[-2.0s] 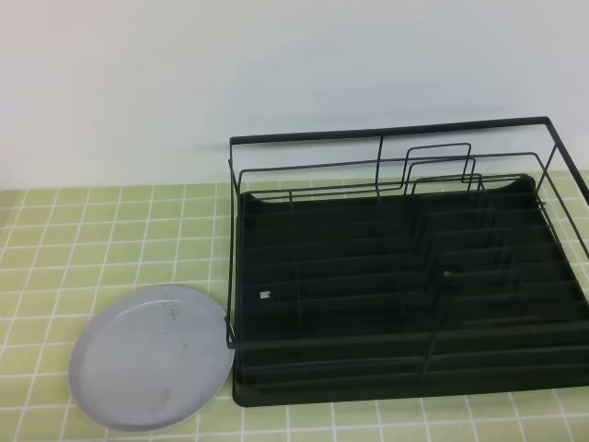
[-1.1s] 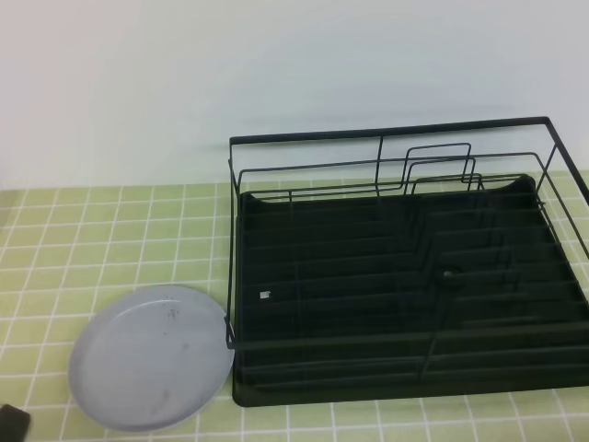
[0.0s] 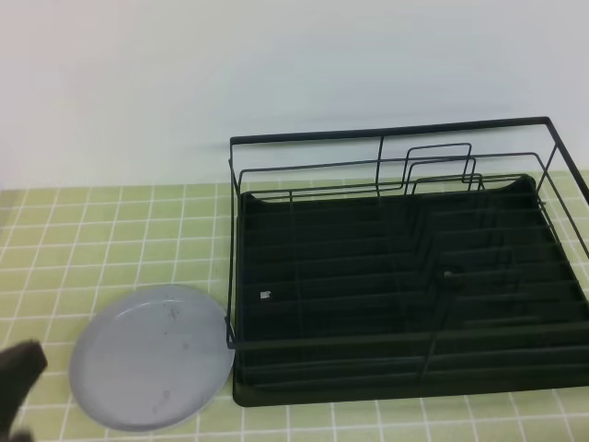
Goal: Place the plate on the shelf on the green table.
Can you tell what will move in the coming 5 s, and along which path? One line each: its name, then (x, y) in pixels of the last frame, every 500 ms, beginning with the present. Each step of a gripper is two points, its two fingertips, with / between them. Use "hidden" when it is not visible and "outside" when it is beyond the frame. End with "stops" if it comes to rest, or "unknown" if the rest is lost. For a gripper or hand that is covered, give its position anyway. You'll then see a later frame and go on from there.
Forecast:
grey round plate: (152, 357) (152, 357) (152, 357) (152, 357) (152, 357) (152, 359) (151, 358) (149, 326) (192, 255) (236, 184) (293, 195)
left gripper: (43, 357)/(28, 436) (67, 345)/(29, 377) (86, 363)/(33, 369) (88, 375)/(42, 378) (98, 378)/(56, 383) (87, 379)/(68, 381) (81, 371)/(66, 372) (71, 323)/(59, 323) (107, 250)/(94, 253) (142, 178)/(129, 183) (191, 179)/(177, 184)

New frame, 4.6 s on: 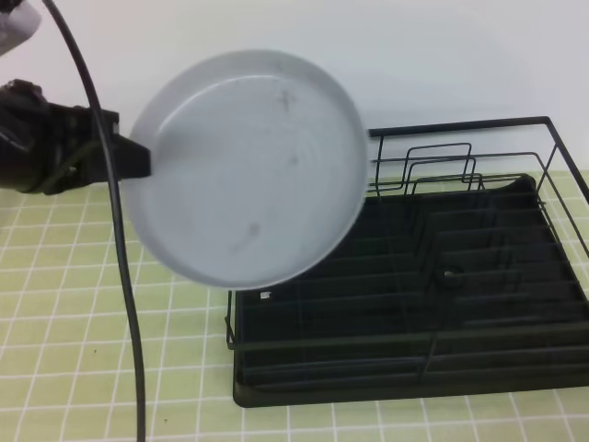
grey round plate: (245, 169) (305, 201) (364, 233) (409, 256) (393, 247) (393, 253) (393, 250) (396, 247) (400, 244) (495, 188) (537, 128)
left gripper: (149, 163)/(136, 169) (201, 182)/(188, 188) (253, 202)/(239, 206) (293, 214)/(278, 218) (283, 198)/(271, 204) (285, 202)/(272, 207) (285, 200)/(272, 206) (284, 201)/(268, 202) (284, 206)/(262, 198) (272, 223)/(238, 191) (220, 243)/(195, 220)
right gripper: outside outside outside outside (536, 206)/(525, 186) (469, 208)/(480, 201) (448, 218)/(460, 214) (451, 224)/(461, 222) (458, 228)/(465, 228) (539, 192)/(546, 193) outside

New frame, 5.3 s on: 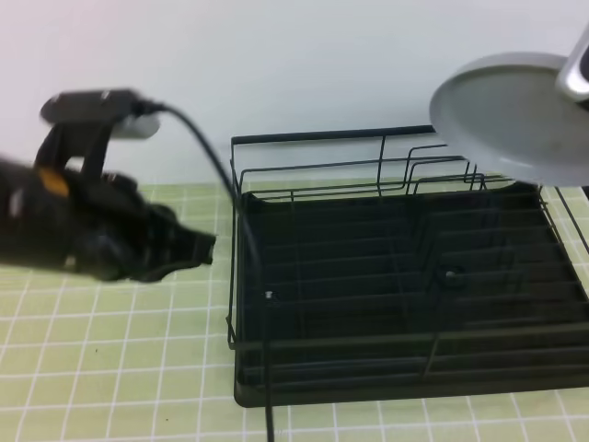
grey round plate: (531, 120) (510, 106) (489, 132) (481, 150) (477, 162) (471, 173) (467, 181) (463, 190) (458, 200) stops
left gripper: (213, 250)/(183, 234) (198, 335)/(186, 322) (199, 326)/(187, 314) (199, 322)/(188, 310) (200, 321)/(189, 310) (200, 321)/(188, 310) (198, 318)/(187, 306) (198, 316)/(187, 304) (198, 317)/(187, 305) (200, 331)/(189, 317) (195, 335)/(192, 314)
right gripper: outside (575, 131)/(578, 120) (557, 147)/(560, 135) (553, 160)/(554, 149) (549, 169)/(551, 158) (542, 177)/(543, 165) (544, 186)/(539, 169) (542, 192)/(537, 167) (534, 195)/(537, 157) outside outside

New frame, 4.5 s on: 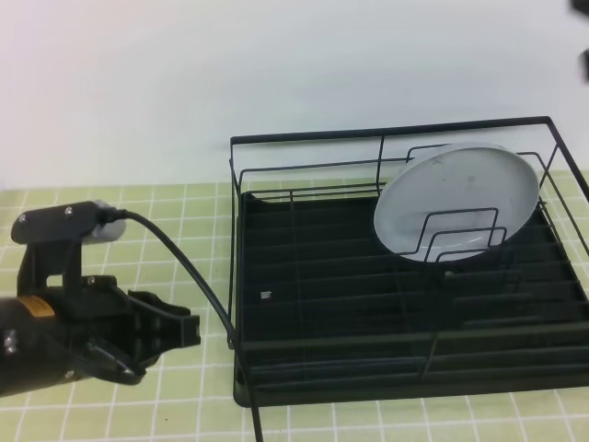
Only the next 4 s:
left gripper: (200, 331)/(189, 317) (195, 335)/(192, 314) (191, 339)/(195, 312) (187, 343)/(198, 309) outside outside outside outside outside

